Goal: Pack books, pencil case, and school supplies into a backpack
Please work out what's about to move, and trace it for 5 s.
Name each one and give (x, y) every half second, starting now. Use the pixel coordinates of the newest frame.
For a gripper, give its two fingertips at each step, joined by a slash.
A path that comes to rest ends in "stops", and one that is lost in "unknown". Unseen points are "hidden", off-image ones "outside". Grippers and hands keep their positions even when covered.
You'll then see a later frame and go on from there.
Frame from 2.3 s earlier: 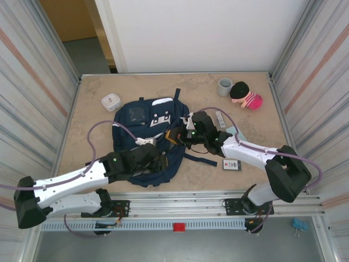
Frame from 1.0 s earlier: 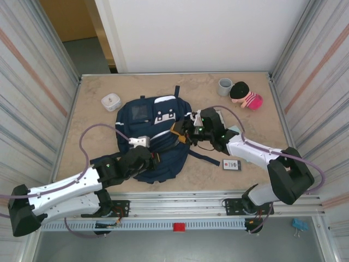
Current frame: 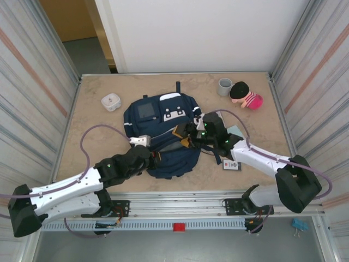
navy blue backpack: (164, 134) (165, 133) (166, 132) (167, 131) (168, 131) (171, 132) (172, 134) (169, 133) (161, 129) (158, 127) (157, 127)
left gripper: (160, 154)/(161, 158) (162, 154)/(163, 157) (164, 154)/(164, 157) (165, 152)/(165, 156) (165, 150)/(165, 154) (153, 141)/(154, 144) (144, 133)/(145, 136) (142, 128)/(144, 131) (139, 125)/(141, 128) (138, 123)/(140, 127) (135, 123)/(137, 127)
right gripper: (173, 133)/(182, 143) (173, 135)/(180, 143) (173, 138)/(178, 144) (177, 136)/(184, 144) (176, 137)/(183, 144) (176, 133)/(179, 137) (174, 130)/(177, 133) (169, 131)/(171, 134) (157, 133)/(160, 136) (151, 135)/(152, 138) (147, 138)/(148, 145)

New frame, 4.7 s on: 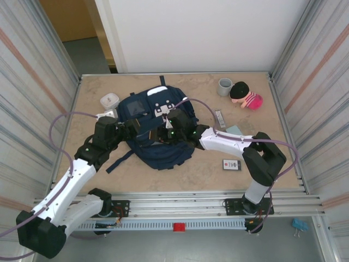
light blue pencil case: (242, 144) (242, 144) (242, 144) (242, 144) (240, 145) (237, 146) (235, 147) (235, 147) (237, 140) (239, 130) (231, 131)
dark card holder with white label: (232, 165) (232, 165) (232, 165) (232, 165) (229, 166) (225, 168) (222, 169) (222, 169) (219, 170) stops
left gripper: (138, 123)/(140, 126) (134, 124)/(135, 128) (137, 128)/(140, 143) (144, 134)/(143, 148) (145, 134)/(143, 149) (145, 134)/(143, 149) (145, 134)/(143, 150) (145, 135)/(143, 150) (152, 136)/(147, 150) (166, 141)/(157, 150) (174, 143)/(165, 149)
right gripper: (149, 135)/(150, 139) (146, 141)/(146, 148) (155, 139)/(155, 148) (208, 131)/(220, 138) (222, 132)/(238, 139) (223, 136)/(242, 144) (223, 140)/(245, 148) (222, 145)/(246, 148) (228, 140)/(244, 143) (231, 128)/(243, 136) (224, 129)/(238, 137)

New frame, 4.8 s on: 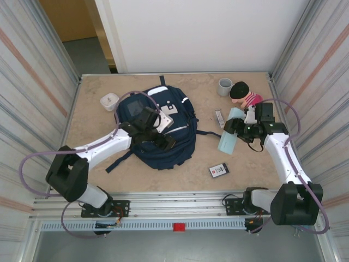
navy blue backpack: (157, 127) (157, 127) (155, 124) (157, 130) (160, 135) stops
light blue pencil case: (231, 131) (231, 131) (231, 131) (223, 131) (208, 136) (183, 139) (175, 140) (167, 142) hidden hidden (158, 132)
left gripper: (174, 144)/(165, 150) (172, 143)/(166, 148) (163, 131)/(161, 134) (164, 131)/(162, 135) (162, 123)/(161, 127) (164, 123)/(164, 127) (164, 123)/(164, 127) (165, 122)/(164, 126) (164, 122)/(164, 126) (162, 123)/(161, 127) (159, 124)/(158, 128)
right gripper: (224, 129)/(238, 137) (224, 129)/(238, 137) (224, 129)/(238, 137) (217, 129)/(231, 138) (202, 133)/(215, 142) (179, 135)/(190, 146) (173, 141)/(183, 151) (167, 146)/(175, 156) (158, 141)/(164, 149) (161, 140)/(169, 148) (185, 130)/(197, 138)

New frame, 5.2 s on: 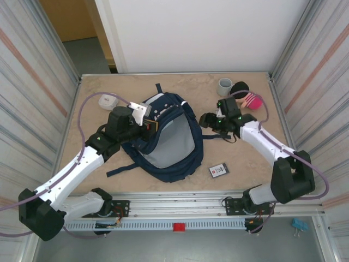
dark card holder with white label: (219, 170) (219, 170) (219, 170) (219, 170) (219, 170) (219, 170) (218, 169) (217, 165) (217, 165) (216, 163) (212, 155)
right gripper: (200, 124)/(213, 130) (208, 127)/(228, 129) (209, 125)/(229, 126) (210, 128)/(229, 130) (210, 153)/(229, 161) (210, 166)/(228, 182) (208, 161)/(226, 178) (208, 154)/(229, 166) (206, 164)/(226, 171) (207, 163)/(224, 167) (204, 154)/(220, 158)

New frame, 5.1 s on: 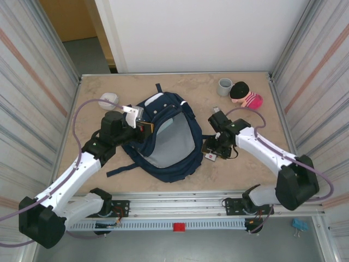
navy blue backpack: (162, 138) (162, 138) (162, 138) (162, 138) (162, 138) (162, 138) (162, 138) (162, 138) (163, 137) (165, 134) (167, 132)
dark card holder with white label: (211, 153) (179, 144) (161, 148) (160, 148) (156, 145) hidden hidden hidden hidden hidden hidden
left gripper: (153, 126)/(153, 130) (153, 126)/(153, 130) (154, 126)/(153, 130) (154, 126)/(153, 130) (154, 127)/(153, 130) (159, 131)/(158, 134) (170, 144)/(168, 149) (150, 138)/(150, 143) (143, 139)/(144, 145) (148, 140)/(148, 152) (152, 148)/(152, 157)
right gripper: (203, 152)/(219, 156) (173, 142)/(185, 148) (173, 150)/(184, 159) (164, 152)/(171, 159) (157, 146)/(164, 153) (174, 140)/(182, 148) (191, 143)/(200, 150) (183, 152)/(196, 162) (181, 150)/(194, 160) (190, 141)/(200, 151) (197, 133)/(206, 142)

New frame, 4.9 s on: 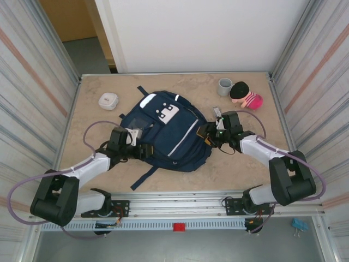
navy blue backpack: (167, 132) (167, 132) (167, 132) (165, 132) (160, 133) stops
left gripper: (152, 147)/(152, 157) (152, 153)/(152, 156) (150, 151)/(150, 154) (148, 151)/(148, 154) (149, 152)/(149, 156) (150, 155)/(150, 158) (150, 155)/(150, 158) (149, 154)/(149, 157) (160, 161)/(160, 164) (161, 153)/(157, 163) (150, 162)/(145, 164)
right gripper: (197, 133)/(206, 142) (197, 133)/(207, 142) (198, 133)/(208, 142) (189, 139)/(198, 146) (186, 138)/(193, 145) (188, 136)/(197, 143) (182, 143)/(191, 150) (179, 142)/(185, 147) (175, 131)/(179, 136) (176, 126)/(180, 130) (177, 127)/(181, 130)

